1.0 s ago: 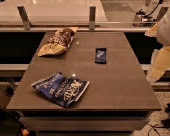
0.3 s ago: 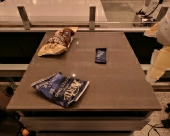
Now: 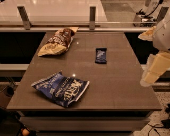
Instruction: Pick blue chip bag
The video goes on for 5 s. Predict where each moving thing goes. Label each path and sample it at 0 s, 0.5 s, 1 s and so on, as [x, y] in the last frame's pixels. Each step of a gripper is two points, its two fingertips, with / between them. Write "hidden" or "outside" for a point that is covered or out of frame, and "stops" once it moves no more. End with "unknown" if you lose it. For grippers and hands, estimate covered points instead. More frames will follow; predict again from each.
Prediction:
blue chip bag: [61, 89] [61, 89] [61, 89] [61, 89] [61, 89] [61, 89] [61, 89] [61, 89] [61, 89] [60, 87] [58, 85]
robot gripper with yellow fingers: [139, 37]/[143, 84] [121, 44]/[124, 92] [101, 51]/[102, 97] [87, 55]/[87, 101] [73, 58]/[72, 104] [72, 58]/[70, 103] [67, 59]/[65, 101] [63, 63]/[60, 101] [62, 72]/[58, 106] [62, 74]/[56, 100] [61, 74]/[55, 95]

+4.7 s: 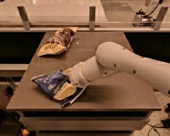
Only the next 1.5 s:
blue chip bag: [59, 86] [58, 84] [56, 81] [55, 79]
robot gripper with yellow fingers: [61, 74]/[55, 98] [61, 73]/[55, 94] [61, 73]/[55, 89] [61, 72]/[55, 87]

